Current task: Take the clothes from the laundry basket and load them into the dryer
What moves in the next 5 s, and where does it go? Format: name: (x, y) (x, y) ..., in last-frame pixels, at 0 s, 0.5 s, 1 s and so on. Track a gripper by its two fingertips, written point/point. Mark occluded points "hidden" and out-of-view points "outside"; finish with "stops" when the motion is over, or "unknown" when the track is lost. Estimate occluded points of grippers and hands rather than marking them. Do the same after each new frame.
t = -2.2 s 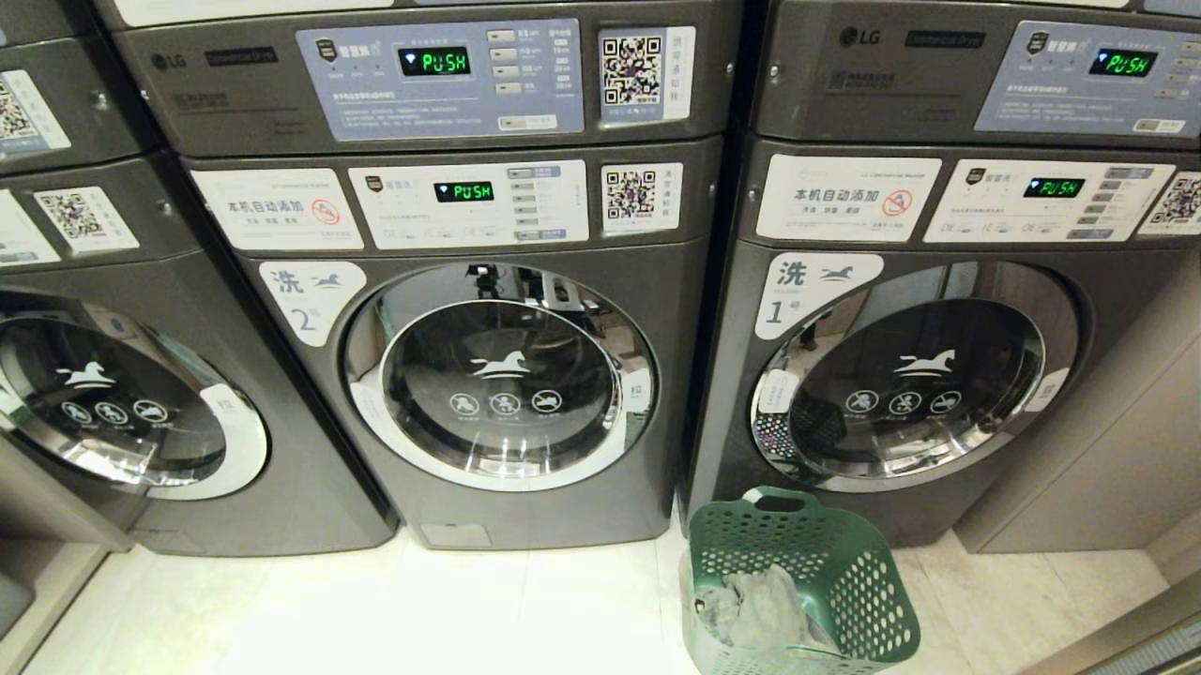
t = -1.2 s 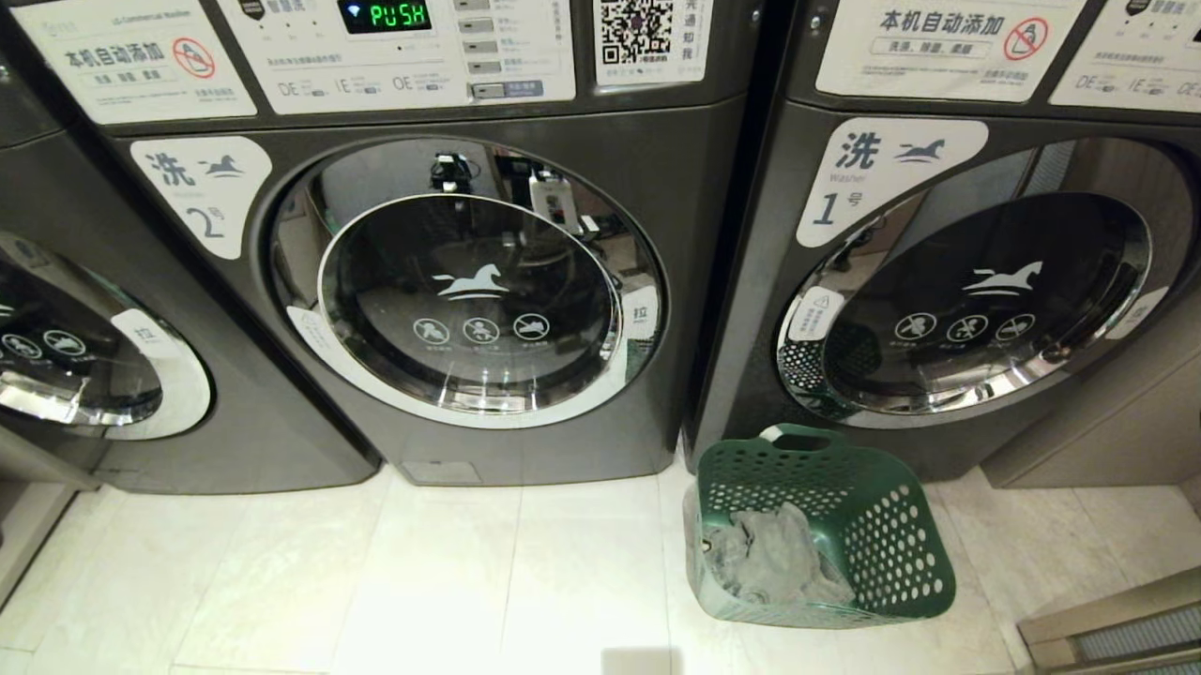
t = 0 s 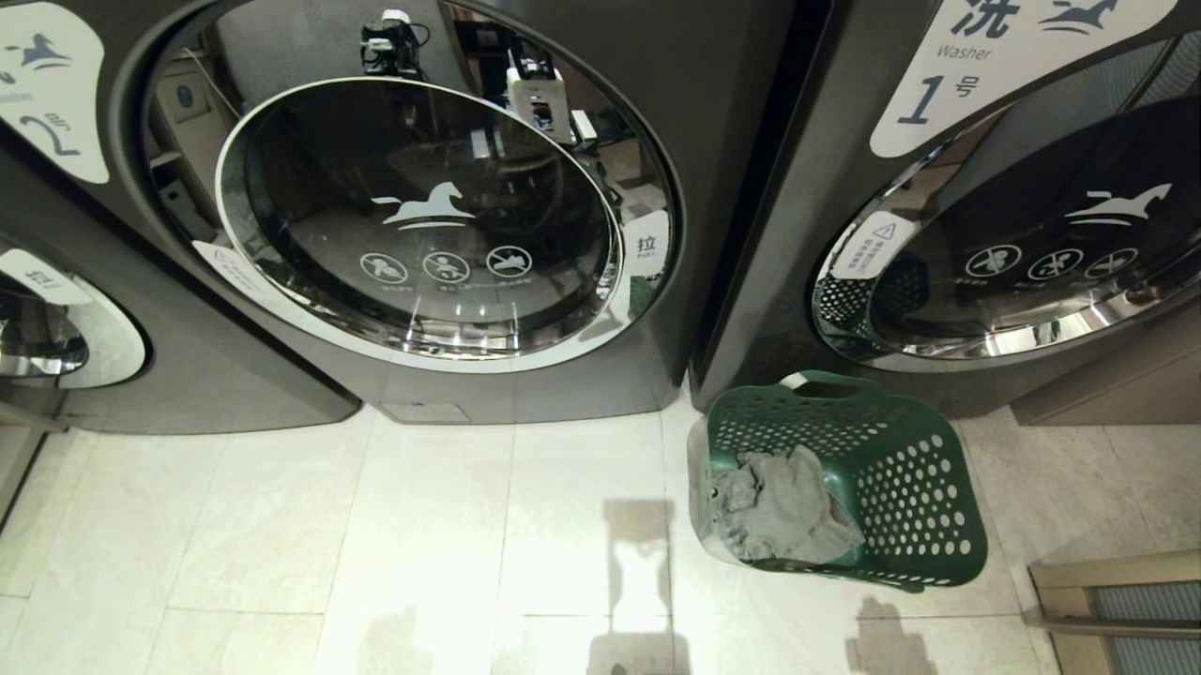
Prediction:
grey-green denim shorts: (783, 508) (783, 507) (786, 533) (792, 561) stops
robot's right gripper: outside outside (1071, 622)/(1074, 622) (1018, 633)/(1021, 633) (951, 605)/(954, 606) (875, 594)/(902, 599) (844, 597)/(895, 606) (866, 592)/(928, 601) (852, 550)/(908, 548) (836, 541)/(885, 538) (819, 531)/(863, 526)

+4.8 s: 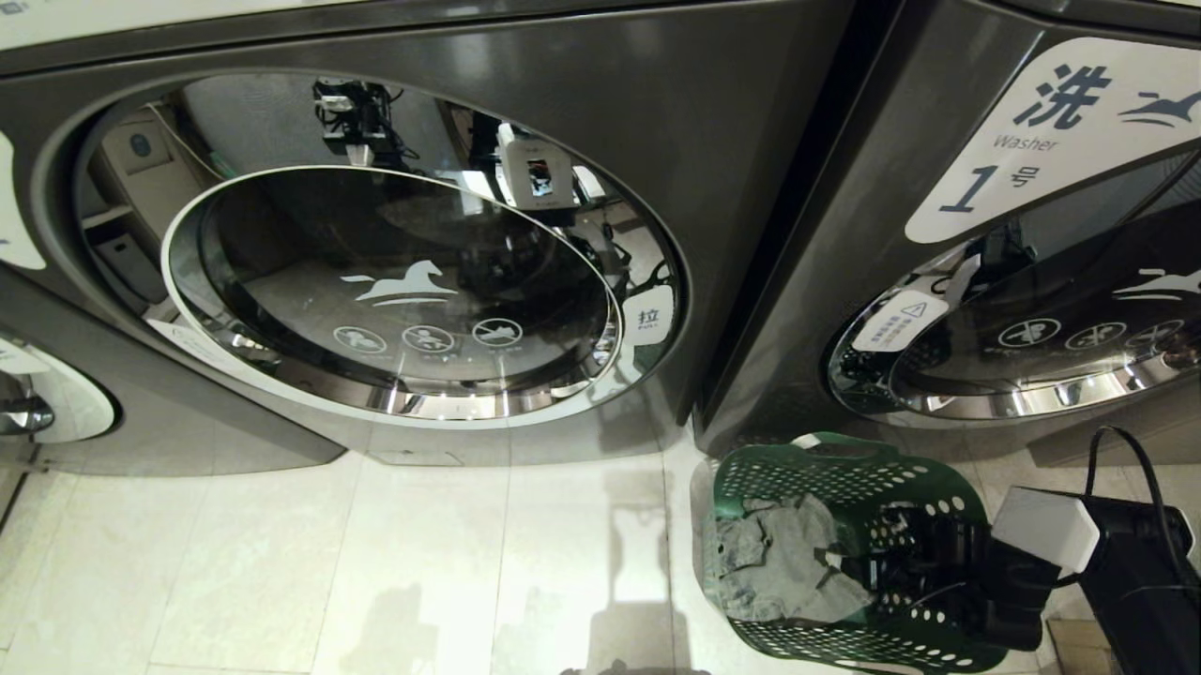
robot's right gripper: (826, 535)/(872, 531) (805, 509)/(848, 500) (795, 504)/(838, 496) (781, 507)/(820, 501) (779, 506)/(817, 500) (787, 482)/(830, 482) (781, 492)/(821, 500) (776, 504)/(816, 513) (771, 490)/(805, 508) (765, 482)/(793, 503) (771, 514)/(810, 519)

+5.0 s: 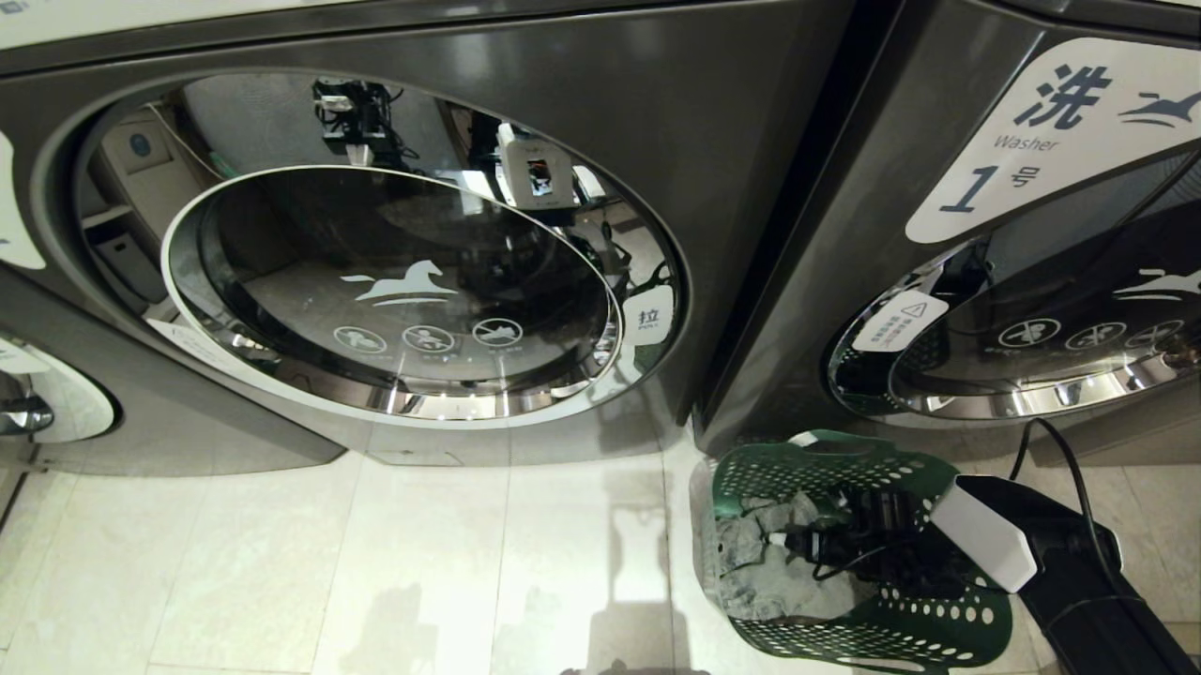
grey-green denim shorts: (792, 561) (790, 558) (792, 557) (792, 557) (794, 555) (797, 554) (803, 549) (815, 545) (838, 554) (870, 546) (895, 537)
robot's right gripper: (771, 514)/(810, 519) (781, 532)/(826, 534) (779, 515)/(824, 517) (794, 524)/(810, 525) (803, 531)/(805, 531) (818, 509)/(819, 510) (827, 501)/(829, 501) (856, 471)/(858, 472) (895, 497)/(897, 497) (962, 445)/(965, 446) (1000, 457)/(1003, 457)

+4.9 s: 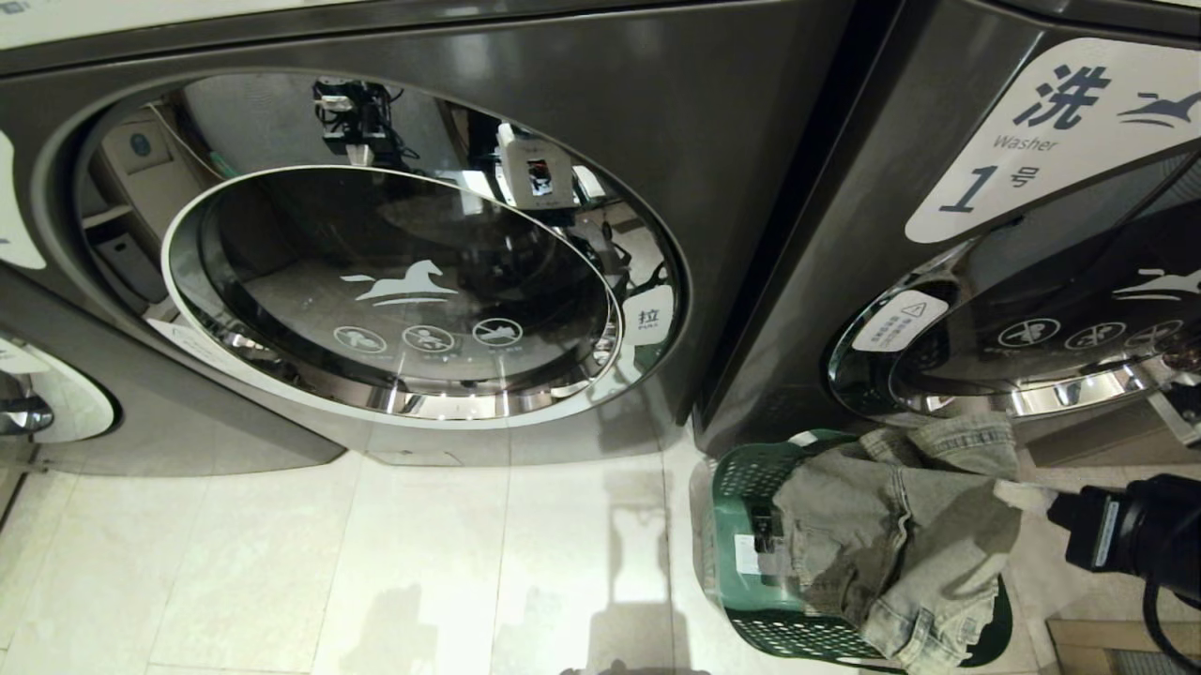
grey-green denim shorts: (895, 538) (896, 534) (898, 530) (898, 529) (897, 536) (896, 542) (896, 548) (897, 551) (898, 555) (921, 556) (898, 558)
robot's right gripper: (996, 453)/(999, 453) (1011, 428)/(1013, 428) (1002, 434)/(1005, 435) (1001, 433)/(1004, 433) (999, 436)/(1001, 436) (990, 446)/(993, 446) (984, 455)/(987, 455) (983, 452)/(986, 452) (980, 440)/(983, 440) stops

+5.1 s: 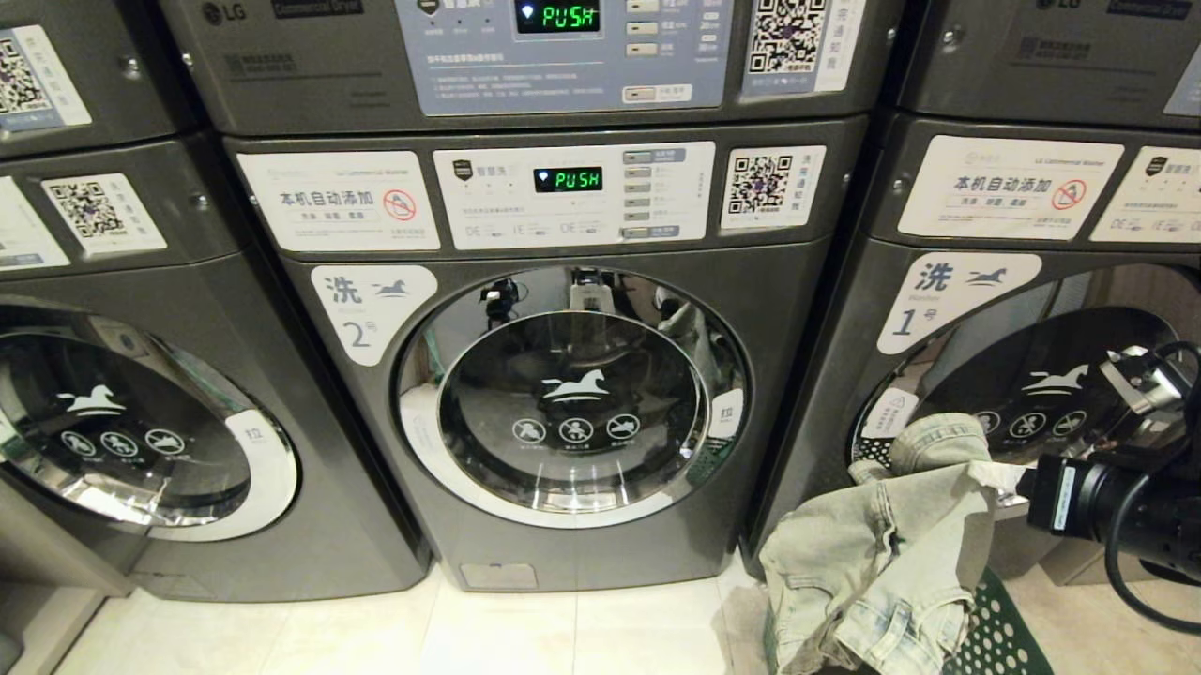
grey-green denim shorts: (884, 559) (877, 552) (858, 553) (855, 553) (868, 552) (847, 544) stops
robot's right gripper: (968, 434)/(971, 434) (935, 423)/(937, 424) (927, 427)/(930, 427) (926, 431)/(929, 431) (922, 434)/(924, 434) (916, 417)/(919, 417) stops

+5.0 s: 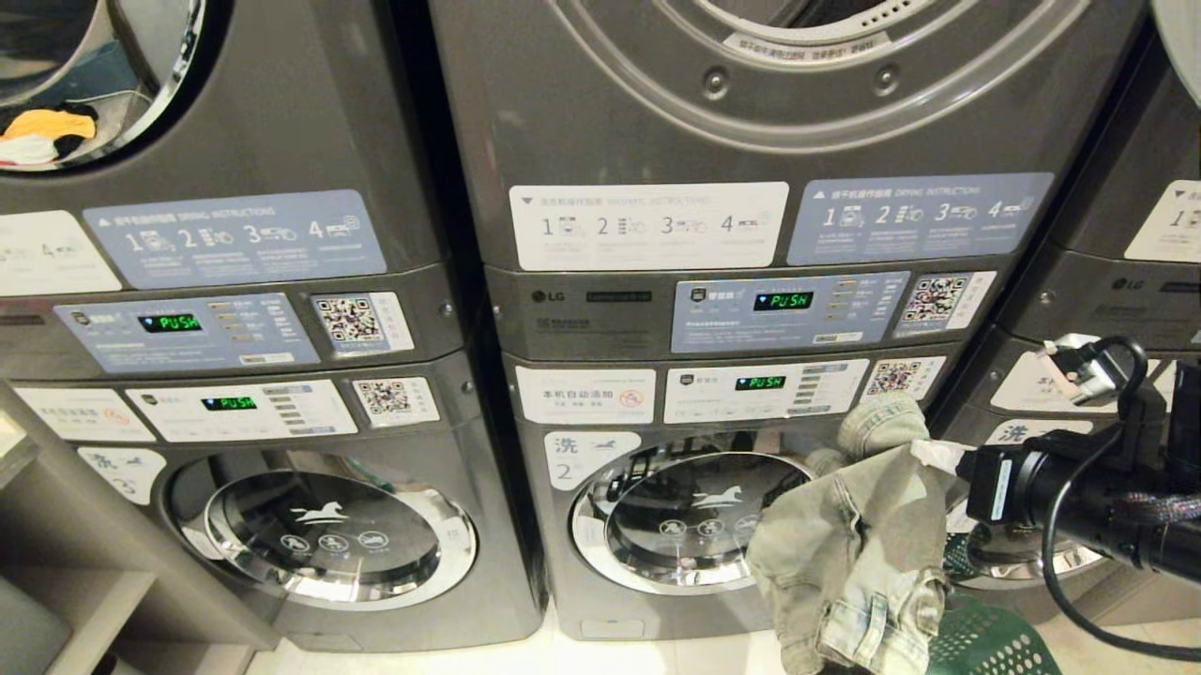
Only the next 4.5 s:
grey-green denim shorts: (852, 536) (845, 536) (847, 536) (843, 541) (849, 539) (843, 534) (844, 525) (846, 486) (859, 422) (883, 347)
robot's right gripper: (912, 414)/(915, 414) (911, 413)/(914, 413) (911, 410)/(914, 410) (912, 412)/(914, 412) (909, 412)/(911, 412) (910, 405)/(912, 405) (913, 384)/(916, 384) (920, 293)/(922, 293) (939, 173)/(941, 173) (996, 30)/(998, 30)

